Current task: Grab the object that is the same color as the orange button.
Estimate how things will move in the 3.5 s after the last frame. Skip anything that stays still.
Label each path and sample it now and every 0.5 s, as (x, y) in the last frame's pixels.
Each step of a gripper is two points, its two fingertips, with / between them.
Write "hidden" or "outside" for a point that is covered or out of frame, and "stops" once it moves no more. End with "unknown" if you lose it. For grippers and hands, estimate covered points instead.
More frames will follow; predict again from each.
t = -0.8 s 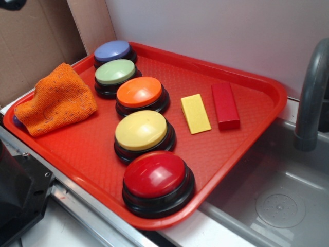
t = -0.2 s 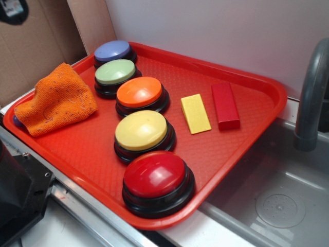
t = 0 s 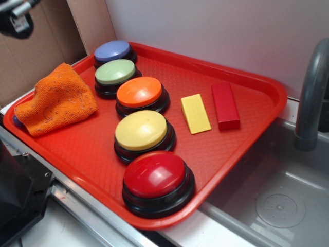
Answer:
orange cloth: (58, 101) (58, 101) (58, 101) (59, 102) (60, 103) (63, 103) (65, 91) (65, 78)
robot's right gripper: outside/(26, 36) (6, 59)/(36, 66) (19, 83)/(47, 90) (26, 101)/(54, 109) (40, 111)/(61, 117) (48, 113)/(58, 116) (44, 97)/(51, 99) (50, 75)/(58, 78)

